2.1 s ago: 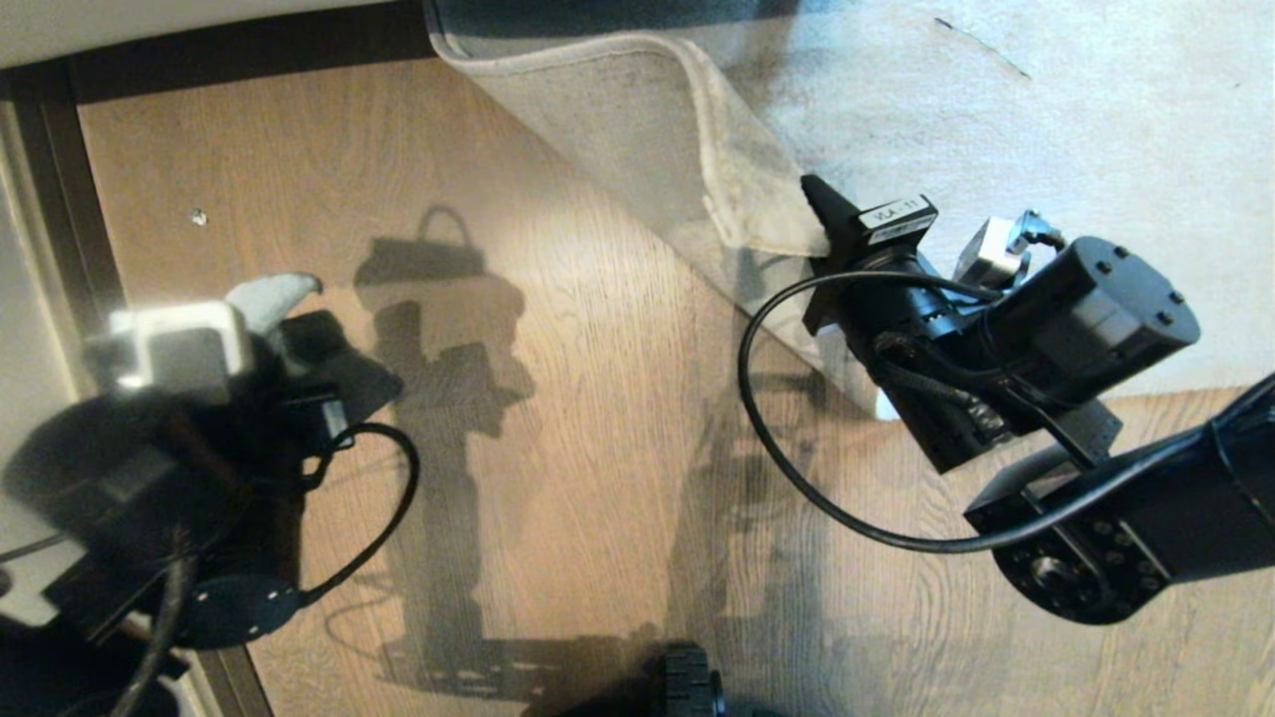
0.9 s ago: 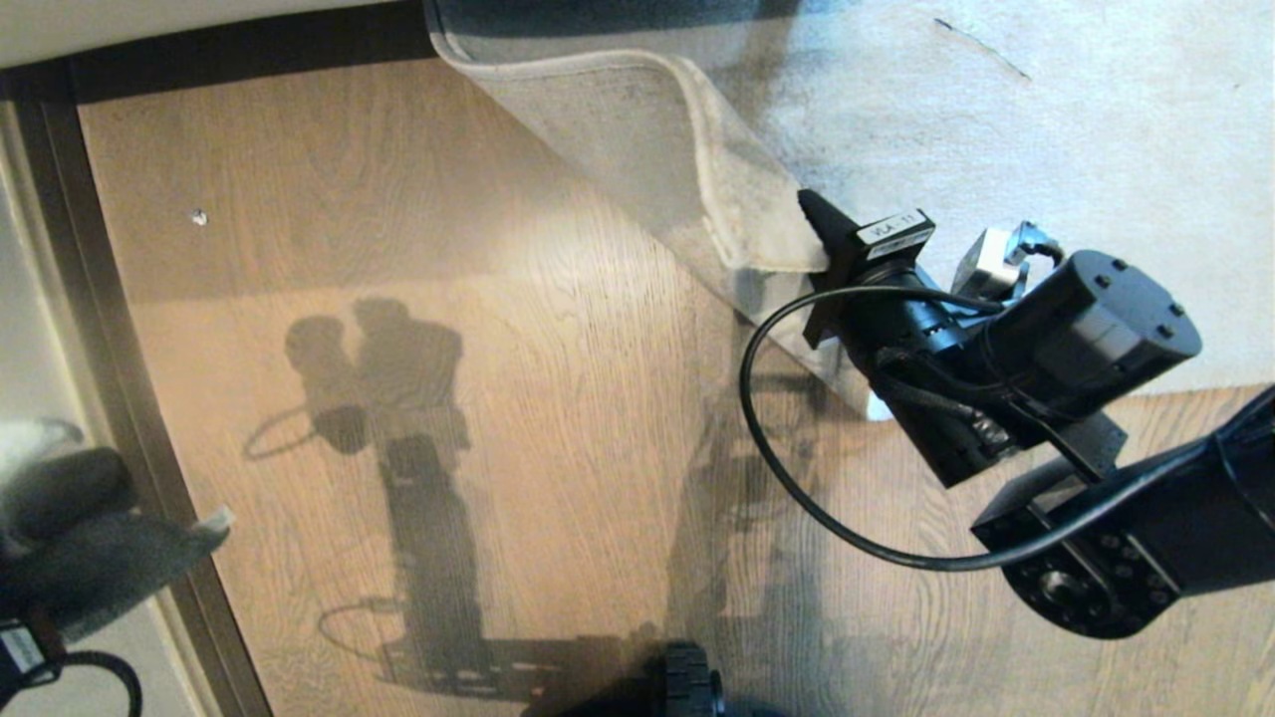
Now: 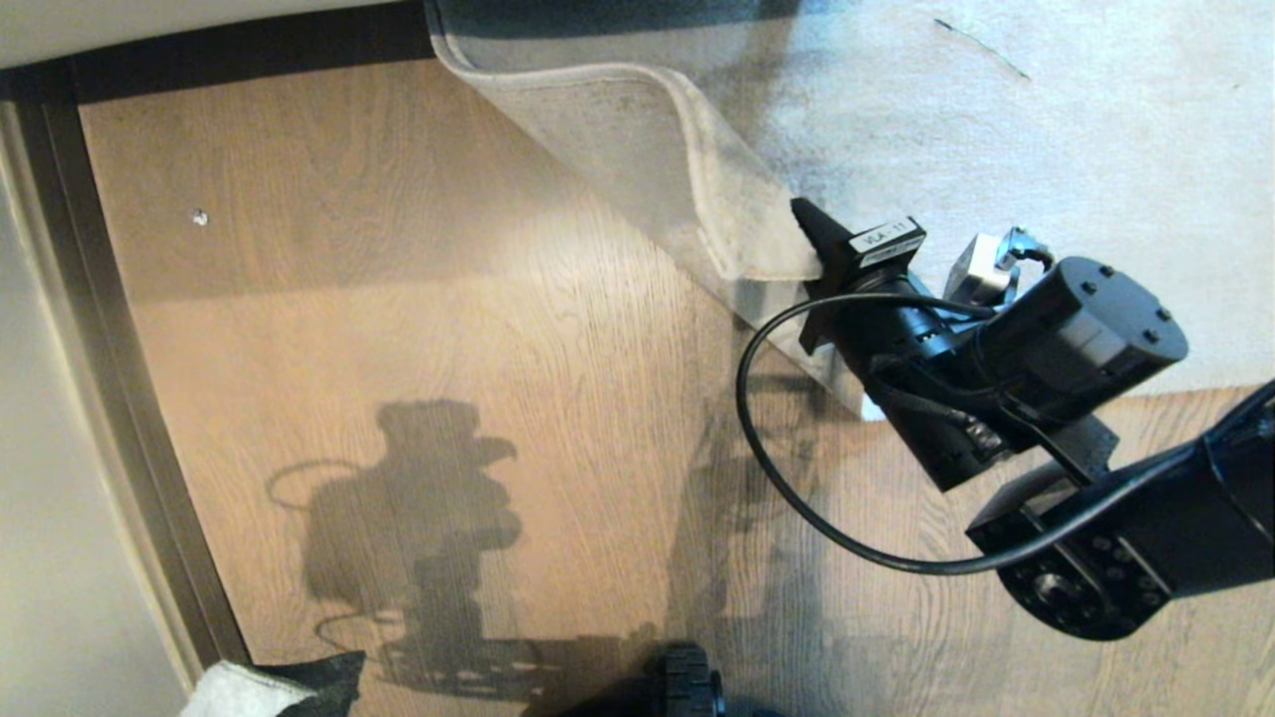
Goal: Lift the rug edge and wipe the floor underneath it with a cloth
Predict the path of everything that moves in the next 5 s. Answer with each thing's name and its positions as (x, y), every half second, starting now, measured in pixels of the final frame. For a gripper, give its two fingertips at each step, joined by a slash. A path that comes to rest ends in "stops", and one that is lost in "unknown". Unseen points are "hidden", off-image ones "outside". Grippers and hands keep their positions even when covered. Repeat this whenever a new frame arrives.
grey and blue rug: (901, 191) (900, 191) (899, 192) (898, 193) (898, 193) (900, 192) (902, 191) (901, 190) (885, 197) (858, 210) (855, 213)
dark grey and white cloth: (267, 707) (266, 709) (246, 707) (221, 704) (173, 696) (154, 690) (139, 685) stops
robot's right gripper: (816, 205)/(812, 220) (813, 206)/(809, 221) (810, 209)/(806, 224) (807, 213)/(803, 227) (808, 215)/(804, 229) (808, 223)/(805, 238) (820, 206)/(815, 221) (833, 196)/(827, 213) (809, 217)/(790, 283) (715, 291)/(708, 371) (633, 426)/(662, 488)

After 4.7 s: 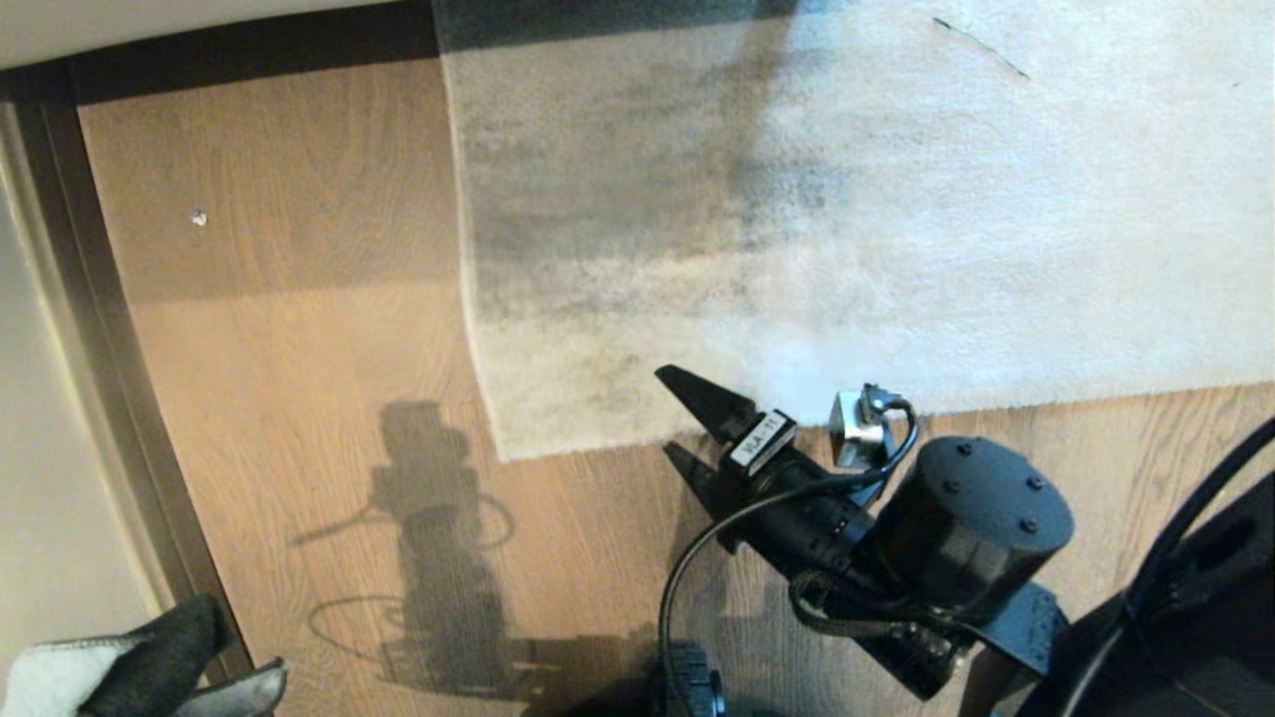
robot's right gripper: (664, 365)/(672, 441) (638, 455)/(676, 501) (709, 440)/(712, 444) (703, 379)/(703, 380) (684, 387)/(685, 389) (674, 406)/(674, 408) (706, 398)/(707, 399) (813, 379)/(814, 381) (1046, 448)/(1047, 449) outside outside

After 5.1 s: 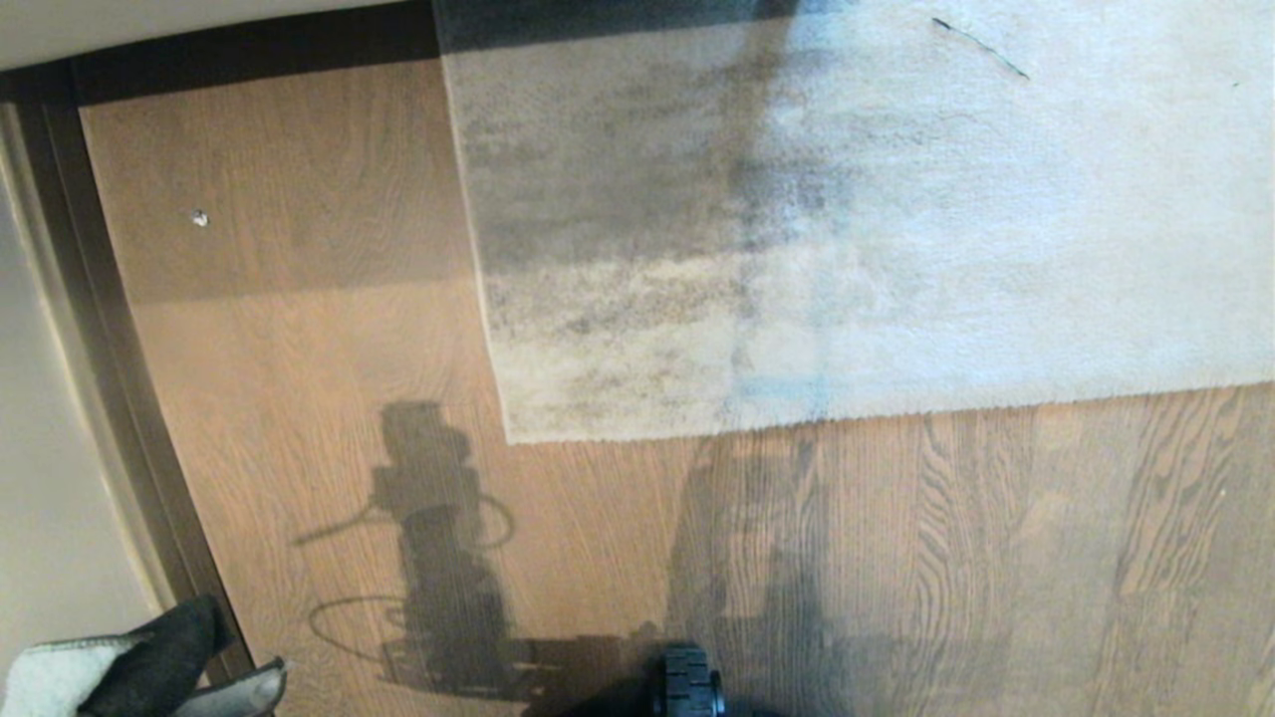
dark grey and white cloth: (139, 685) (139, 685) (139, 685) (139, 685) (139, 685) (139, 685) (139, 685) (139, 685) (139, 683) (120, 660) (139, 635)
robot's left gripper: outside outside outside outside outside outside outside outside outside outside (86, 667)/(95, 667)

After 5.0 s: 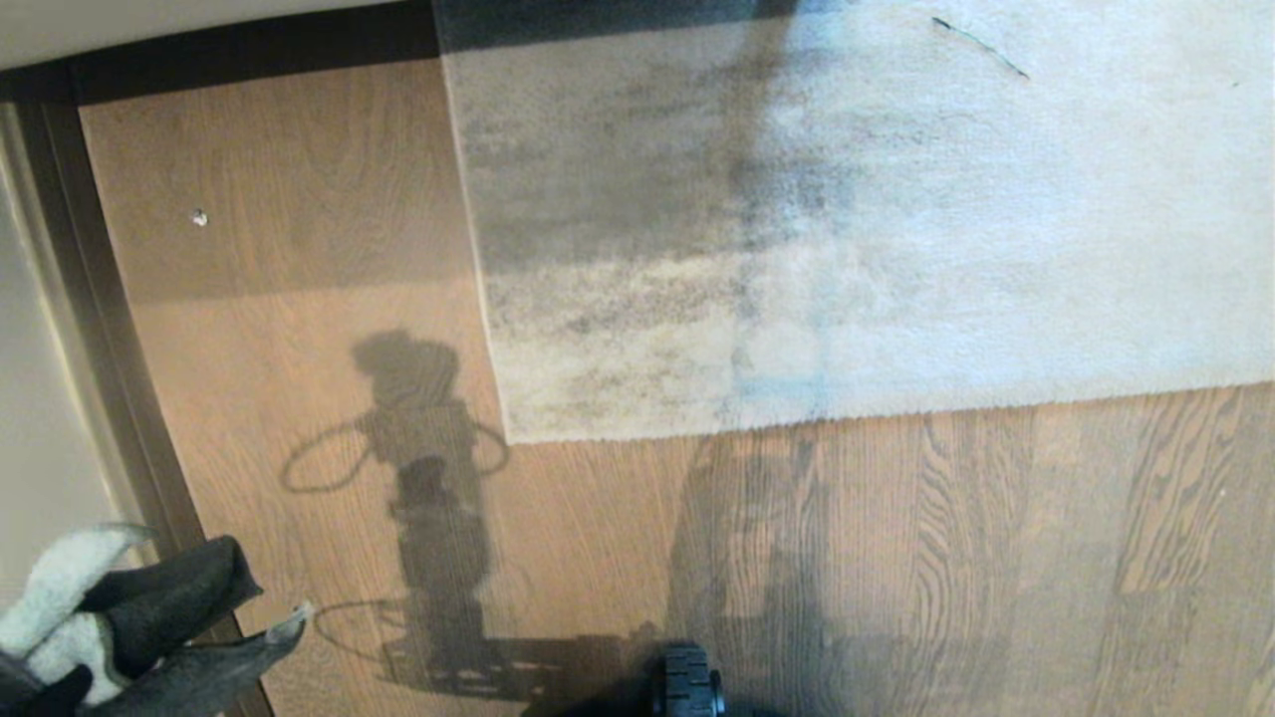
dark grey and white cloth: (139, 635) (199, 632) (244, 598) (268, 528) (283, 475) (310, 455) (314, 425) (325, 414) stops
robot's left gripper: (86, 667)/(95, 667) (162, 664)/(171, 660) (221, 606)/(229, 602) (232, 527)/(240, 523) (256, 471)/(263, 468) (282, 459)/(289, 455) (266, 456)/(320, 430) (250, 464)/(327, 427) (209, 494)/(302, 450) (165, 532)/(267, 485) (140, 564)/(218, 532)

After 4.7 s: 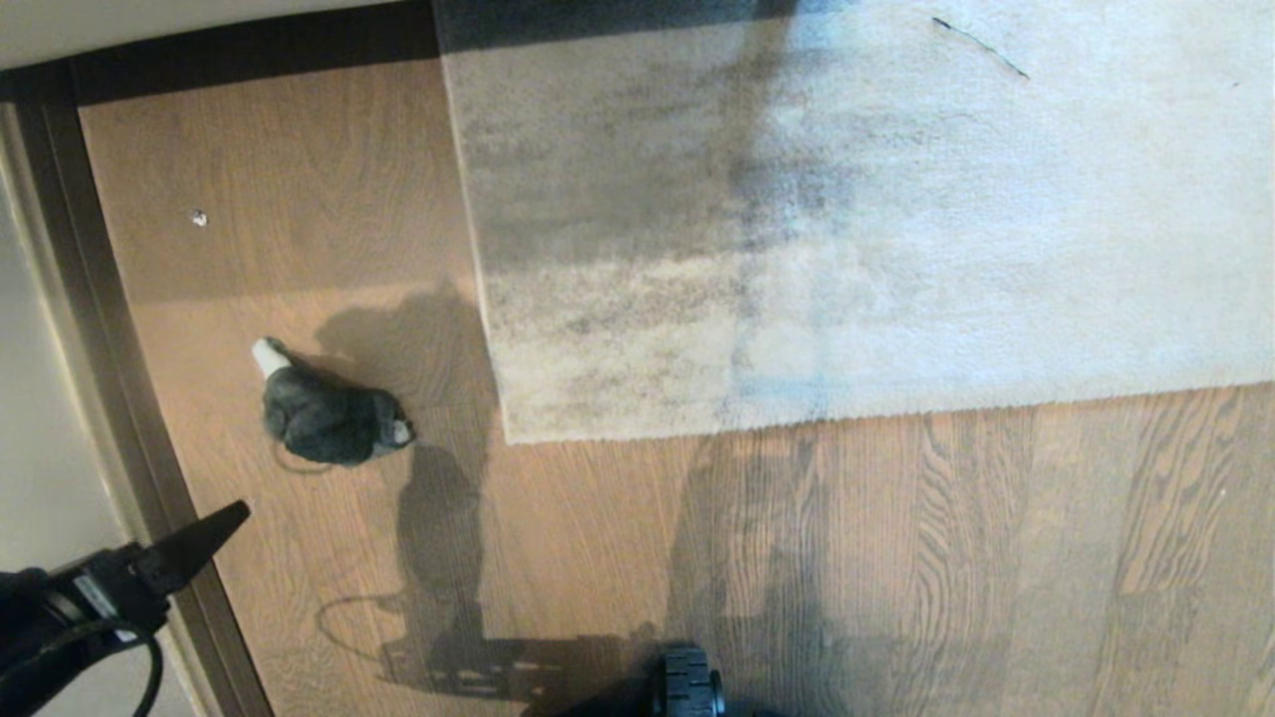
robot's left gripper: (156, 547)/(259, 501) (136, 562)/(194, 540) (123, 608)/(126, 607) (83, 668)/(86, 668) outside outside stops

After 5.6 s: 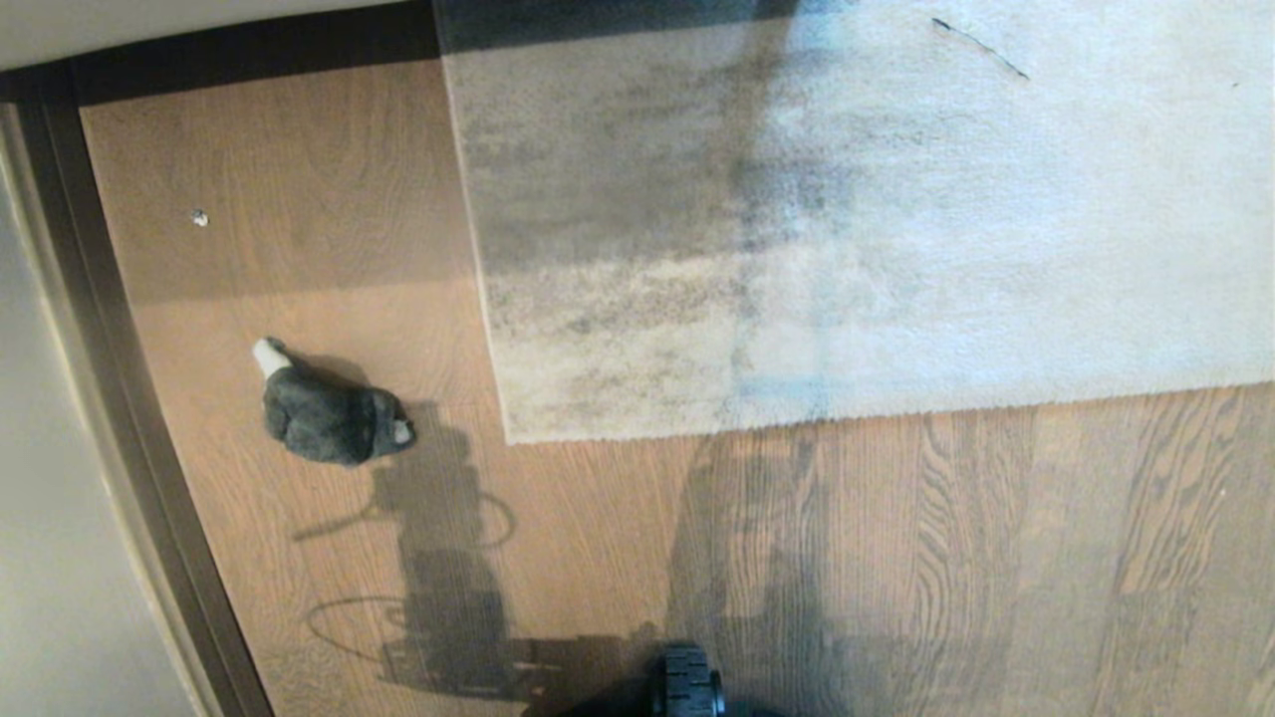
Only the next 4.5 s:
grey and blue rug: (857, 211) (872, 224) (888, 237) (903, 250) (914, 265) (921, 278) (927, 293) (928, 309) (921, 332) (912, 351)
dark grey and white cloth: (329, 410) (347, 423) (366, 436) (384, 451) (402, 474) (416, 494) (428, 516) (436, 540) (444, 565) (448, 582)

